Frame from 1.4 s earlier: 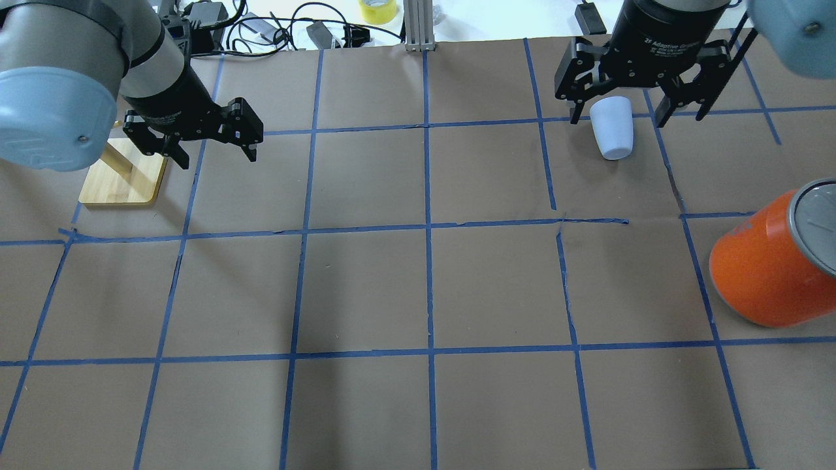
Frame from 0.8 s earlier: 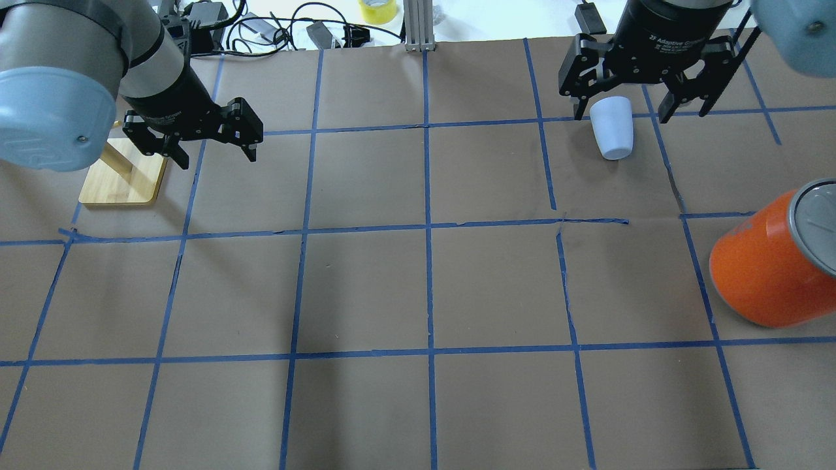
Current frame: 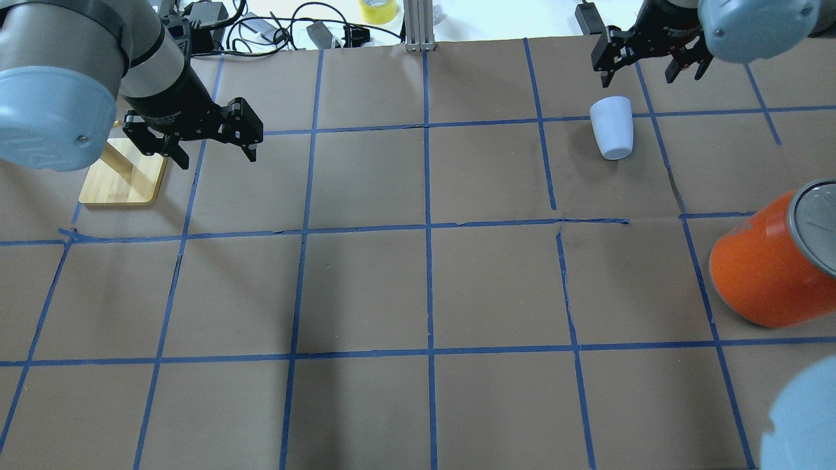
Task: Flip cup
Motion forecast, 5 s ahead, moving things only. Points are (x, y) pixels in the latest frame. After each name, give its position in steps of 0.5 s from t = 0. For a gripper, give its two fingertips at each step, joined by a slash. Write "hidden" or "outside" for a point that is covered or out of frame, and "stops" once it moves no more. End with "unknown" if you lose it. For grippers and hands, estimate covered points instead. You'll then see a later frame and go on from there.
light blue cup: (611, 128) (611, 128) (611, 128) (611, 128) (611, 128) (611, 128) (578, 108) (464, 134) (413, 172) (401, 182) (397, 187)
robot's left gripper: (190, 164)/(252, 157) (190, 164)/(251, 157) (190, 164)/(251, 157) (190, 164)/(251, 157) (190, 164)/(252, 157) (190, 164)/(252, 157) (190, 164)/(252, 156) (185, 159)/(246, 151) (173, 154)/(235, 147) stops
robot's right gripper: (608, 81)/(668, 77) (611, 92)/(660, 90) (599, 106)/(644, 106) (594, 114)/(637, 115) (590, 120)/(632, 120) (591, 120)/(629, 120) (557, 101)/(594, 95) (439, 131)/(471, 112) (393, 188)/(408, 155) (383, 199)/(386, 163) (385, 207)/(387, 173)

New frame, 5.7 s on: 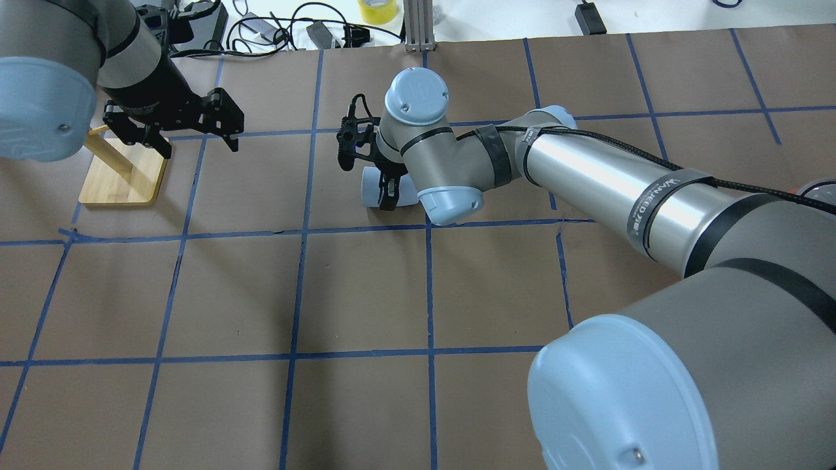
light blue cup: (391, 189) (391, 189) (391, 189) (391, 189) (391, 189) (391, 189) (392, 192) (391, 186) (360, 178) (310, 156) (267, 138)
robot's left gripper: (172, 154)/(234, 146) (173, 156)/(235, 149) (179, 160)/(239, 152) (252, 155)/(299, 137) (325, 169)/(363, 147) (356, 192)/(391, 171) (375, 196)/(400, 183) (379, 178)/(393, 169) (362, 166)/(368, 163) (325, 140)/(327, 139) (277, 118)/(280, 118)
robot's right gripper: (383, 199)/(386, 157) (403, 155)/(414, 109) (475, 96)/(501, 48) (542, 99)/(588, 55) (572, 101)/(633, 71) (567, 97)/(638, 90) (566, 109)/(639, 113) (571, 118)/(645, 121) (579, 121)/(654, 122) (583, 108)/(659, 108) (591, 93)/(666, 94)

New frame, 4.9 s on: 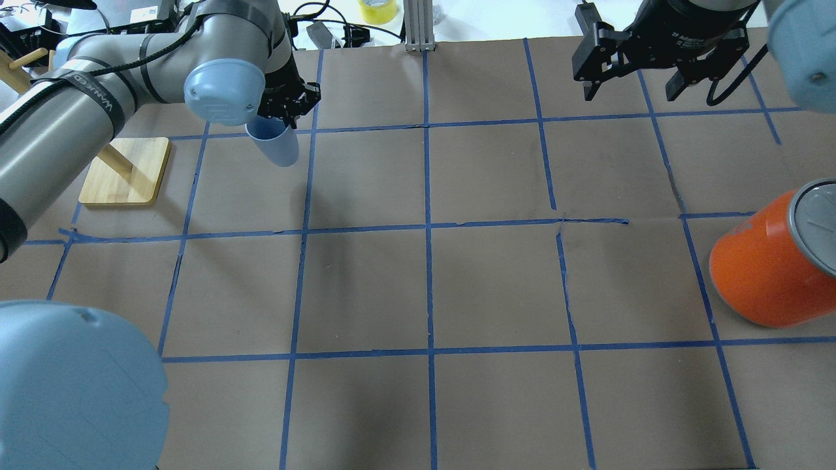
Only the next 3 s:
light blue cup: (273, 140) (247, 130) (245, 139) (247, 149) stops
robot's left gripper: (288, 123)/(290, 123) (253, 118)/(256, 118) (256, 133)/(258, 133) (249, 137)/(265, 135) (210, 126)/(263, 120) (185, 125)/(248, 115) (175, 150)/(242, 140)

